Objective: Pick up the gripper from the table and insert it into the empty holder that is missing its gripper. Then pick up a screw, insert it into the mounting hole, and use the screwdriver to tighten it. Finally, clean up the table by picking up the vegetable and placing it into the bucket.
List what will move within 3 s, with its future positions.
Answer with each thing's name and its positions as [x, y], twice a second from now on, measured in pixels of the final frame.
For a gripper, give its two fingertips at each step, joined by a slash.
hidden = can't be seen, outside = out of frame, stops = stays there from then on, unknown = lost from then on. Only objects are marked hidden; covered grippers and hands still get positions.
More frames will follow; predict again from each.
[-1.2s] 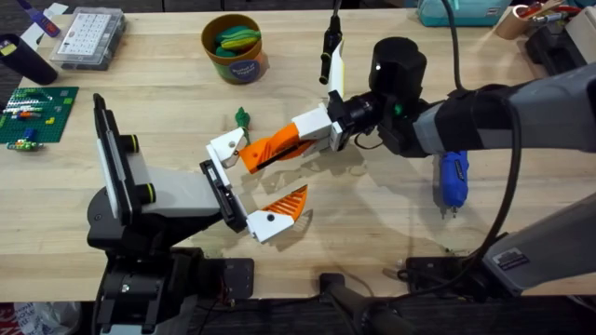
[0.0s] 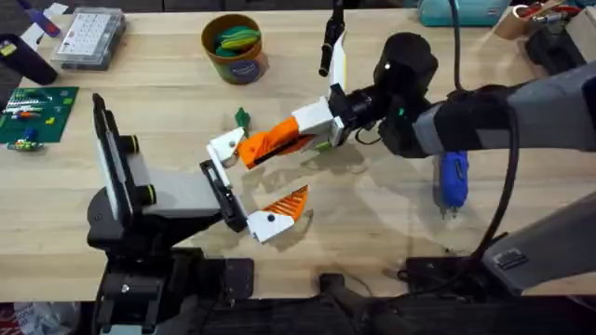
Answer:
orange gripper finger: [273, 145] [274, 146] [269, 145] [262, 143] [259, 140] [260, 142] [263, 144]
right gripper: [248, 167]/[254, 168] [248, 168]/[254, 169] [239, 167]/[246, 168] [226, 165]/[233, 167] stops

